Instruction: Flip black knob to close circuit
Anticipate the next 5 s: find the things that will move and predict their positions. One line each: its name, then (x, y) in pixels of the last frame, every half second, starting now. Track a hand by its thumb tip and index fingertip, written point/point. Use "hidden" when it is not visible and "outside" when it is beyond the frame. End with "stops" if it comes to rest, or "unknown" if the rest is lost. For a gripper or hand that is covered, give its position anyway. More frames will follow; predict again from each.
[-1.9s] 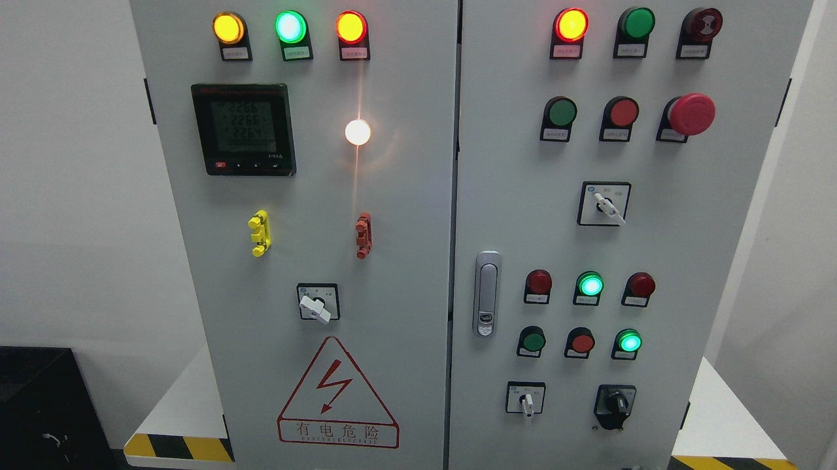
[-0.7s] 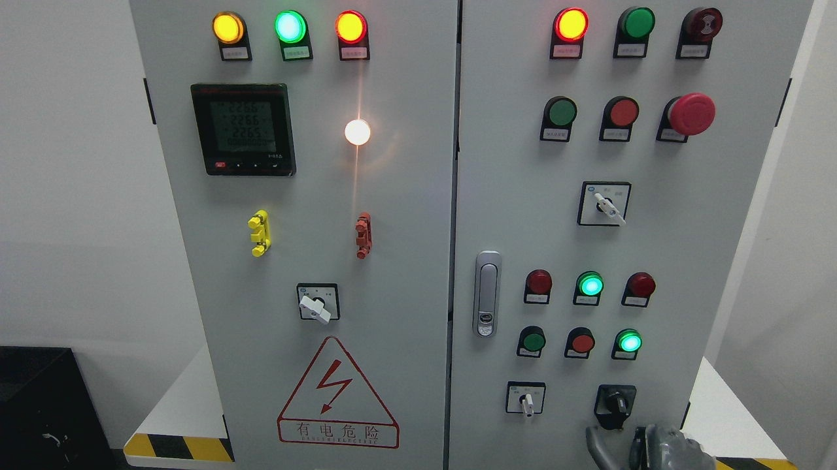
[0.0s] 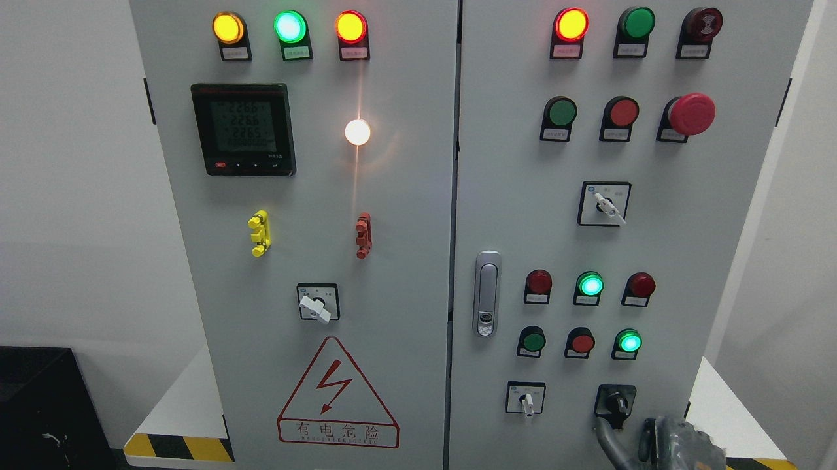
right robot hand: (599, 420)/(649, 426) (606, 420)/(656, 426) (612, 420)/(663, 427) (618, 422)/(669, 427) (624, 424)/(675, 427) (625, 424)/(676, 426) (617, 426)/(668, 428) (607, 428)/(658, 431) (596, 430)/(647, 435) (602, 463)/(653, 463) outside

